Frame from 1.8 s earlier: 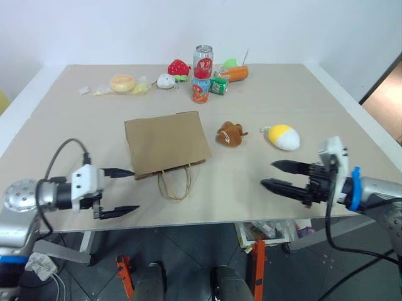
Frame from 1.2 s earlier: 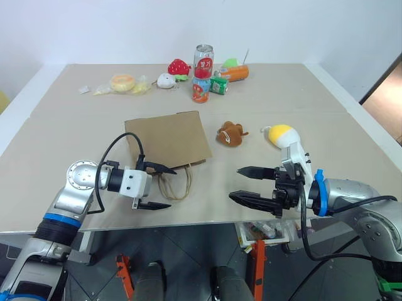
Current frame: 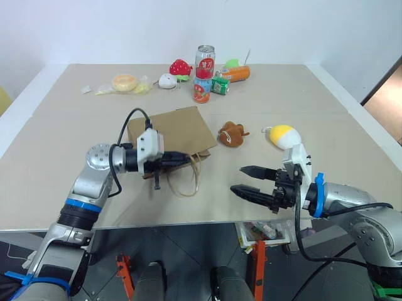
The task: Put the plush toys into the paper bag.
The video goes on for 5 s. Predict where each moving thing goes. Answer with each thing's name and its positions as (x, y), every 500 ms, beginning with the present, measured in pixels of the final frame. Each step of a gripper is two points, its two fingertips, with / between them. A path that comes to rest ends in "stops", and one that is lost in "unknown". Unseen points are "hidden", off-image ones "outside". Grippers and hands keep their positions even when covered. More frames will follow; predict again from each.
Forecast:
brown paper bag: (171, 142) (175, 142) (179, 142) (181, 144) (179, 144) (179, 150) (180, 155) (182, 155) (182, 156) stops
yellow and white plush toy: (284, 137) (284, 137) (284, 137) (284, 137) (284, 137) (284, 137) (282, 137) (282, 136) (282, 136) (281, 137) (279, 125)
left gripper: (190, 157)/(190, 161) (198, 133)/(199, 136) (203, 119)/(204, 122) (205, 112)/(206, 116) (208, 105)/(209, 108) (209, 106)/(210, 109) (209, 121)/(210, 124) (208, 139)/(209, 142) (209, 132)/(210, 135) (210, 124)/(211, 127) (208, 131)/(209, 134)
right gripper: (239, 169)/(230, 188) (218, 161)/(214, 168) (196, 154)/(195, 157) (187, 151)/(185, 154) (187, 150)/(185, 155) (212, 146)/(210, 150) (263, 133)/(255, 140) (287, 124)/(270, 131) (288, 126)/(267, 133) (287, 130)/(268, 138) (283, 122)/(272, 129)

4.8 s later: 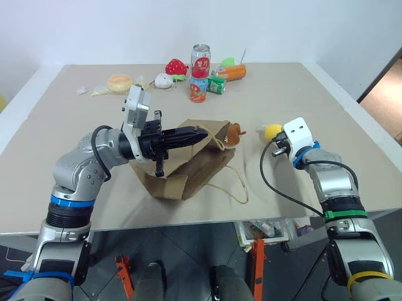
yellow and white plush toy: (280, 137) (279, 107) (243, 144) (210, 162) (197, 160) (201, 159) (187, 167) (187, 168) (185, 169) stops
brown plush toy: (231, 134) (231, 134) (231, 134) (231, 134) (231, 134) (231, 134) hidden (231, 134) (230, 133) (237, 127) (256, 114)
right gripper: (283, 130)/(269, 139) (282, 109)/(276, 115) (247, 144)/(242, 150) (212, 161)/(208, 166) (200, 156)/(193, 164) (210, 153)/(199, 166) (208, 149)/(195, 164) (235, 132)/(222, 143) (239, 121)/(224, 131) (244, 121)/(229, 135) (262, 113)/(254, 121)

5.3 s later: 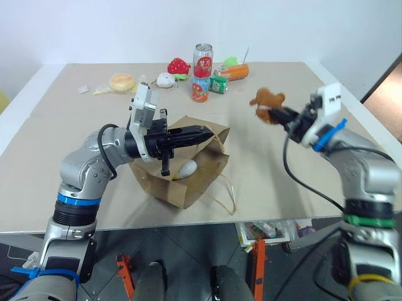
brown paper bag: (182, 161) (182, 161) (182, 162) (183, 162) (182, 162) (183, 162) (182, 161) (184, 147) (194, 136) stops
yellow and white plush toy: (182, 170) (182, 170) (182, 171) (183, 172) (183, 172) (183, 172) (182, 171) (187, 159) (194, 144) stops
brown plush toy: (268, 106) (239, 145) (210, 158) (207, 163) (206, 163) (207, 163) (205, 162) (205, 138) (214, 128) stops
left gripper: (213, 131)/(214, 134) (214, 131)/(215, 134) (214, 132)/(214, 135) (215, 132)/(215, 134) (213, 130)/(214, 133) (212, 129)/(213, 132) (211, 129)/(211, 132) (202, 86)/(203, 88) (188, 92)/(189, 94) (169, 76)/(171, 78) (148, 118)/(155, 125)
right gripper: (273, 108)/(268, 113) (244, 145)/(236, 152) (213, 152)/(201, 163) (222, 149)/(208, 164) (234, 172)/(223, 190) (237, 177)/(224, 192) (230, 182)/(226, 186) (229, 140)/(227, 142) (236, 122)/(234, 124) (236, 117)/(234, 118) (265, 100)/(263, 102)

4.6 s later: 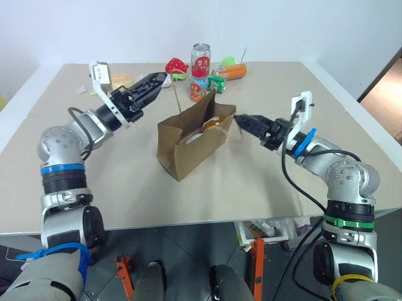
brown paper bag: (193, 136) (194, 137) (194, 136) (194, 136) (195, 137) (197, 139) (197, 137) (197, 148) (198, 161) (203, 164) (202, 164)
left gripper: (165, 73)/(167, 75) (144, 129)/(151, 138) (151, 138)/(157, 160) (154, 135)/(162, 158) (162, 132)/(173, 153) (176, 135)/(188, 160) (180, 139)/(190, 148) (180, 149)/(183, 151) (174, 157)/(176, 160) (173, 151)/(175, 160) (165, 135)/(168, 157)
right gripper: (236, 115)/(234, 117) (272, 96)/(270, 98) (236, 147)/(232, 152) (214, 153)/(212, 155) (197, 146)/(195, 148) (194, 141)/(193, 143) (195, 139)/(194, 140) (222, 147)/(220, 149) (254, 157)/(252, 159) (264, 163)/(262, 166) (266, 163)/(264, 166)

